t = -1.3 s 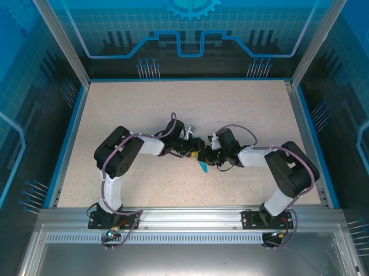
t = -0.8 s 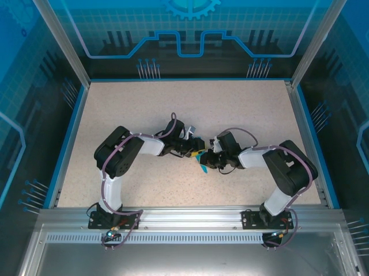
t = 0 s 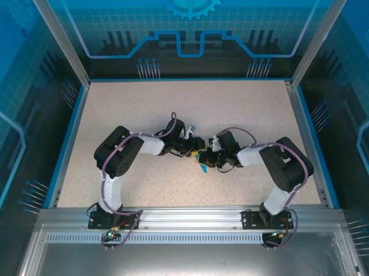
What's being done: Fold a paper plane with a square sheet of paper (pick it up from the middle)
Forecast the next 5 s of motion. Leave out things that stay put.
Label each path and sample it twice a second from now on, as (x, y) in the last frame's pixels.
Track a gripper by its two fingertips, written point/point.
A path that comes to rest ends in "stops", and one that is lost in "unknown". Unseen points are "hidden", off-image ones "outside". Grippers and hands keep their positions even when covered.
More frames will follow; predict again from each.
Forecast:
robot's left gripper: (201, 152)/(206, 148) (199, 142)/(205, 138) (197, 147)/(202, 144) (194, 145)/(199, 142) (185, 138)/(190, 134) (196, 136)/(200, 133) (196, 144)/(201, 141) (187, 136)/(192, 133) (184, 130)/(189, 127) (200, 145)/(205, 143) (195, 142)/(200, 140)

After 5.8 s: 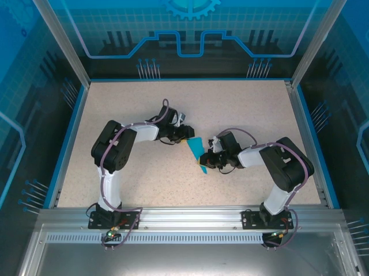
robot's left gripper: (188, 138)/(194, 136) (196, 136)/(202, 135) (198, 149)/(203, 148) (198, 150)/(203, 148) (198, 149)/(203, 148) (198, 149)/(203, 148) (198, 149)/(204, 148) (191, 142)/(196, 140) (186, 130)/(191, 128) (185, 130)/(191, 128) (183, 144)/(189, 142)
robot's right gripper: (199, 163)/(199, 163) (199, 163)/(199, 163) (199, 163)/(200, 163) (201, 169)/(201, 169) (204, 174)/(205, 174) (203, 162)/(204, 162) (200, 164)/(201, 164) stops

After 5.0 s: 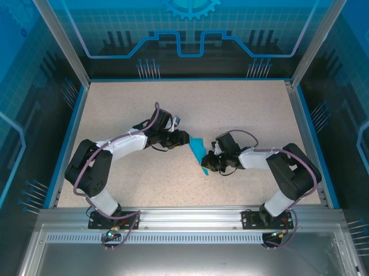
robot's left gripper: (183, 144)/(189, 142) (182, 144)/(189, 142) (187, 147)/(197, 145) (191, 150)/(204, 149) (189, 150)/(200, 148) (192, 152)/(193, 152) (192, 150)/(192, 150) (190, 153)/(190, 153) (189, 153)/(189, 153) (188, 154)/(189, 153) (177, 151)/(186, 148)
robot's right gripper: (201, 165)/(203, 166) (200, 162)/(202, 163) (216, 153)/(221, 156) (227, 161)/(234, 166) (224, 162)/(232, 166) (219, 158)/(228, 162) (205, 156)/(213, 159) (198, 157)/(206, 159) (196, 158)/(201, 159) (196, 161)/(200, 161) (200, 154)/(201, 154)

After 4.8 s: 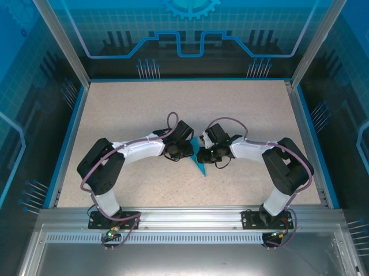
robot's left gripper: (186, 154)/(190, 153) (167, 148)/(176, 145) (160, 151)/(169, 147) (159, 151)/(168, 147) (159, 151)/(169, 147) (157, 149)/(168, 144) (148, 145)/(163, 140) (125, 141)/(146, 135) (112, 145)/(132, 139) (110, 142)/(130, 136) (115, 133)/(134, 131)
robot's right gripper: (198, 160)/(199, 160) (201, 146)/(202, 146) (200, 151)/(202, 151) (200, 153)/(202, 153) (199, 153)/(202, 153) (196, 145)/(205, 145) (226, 129)/(248, 131) (254, 143)/(276, 146) (249, 134)/(270, 135) (240, 131)/(260, 129) (241, 130)/(261, 128)

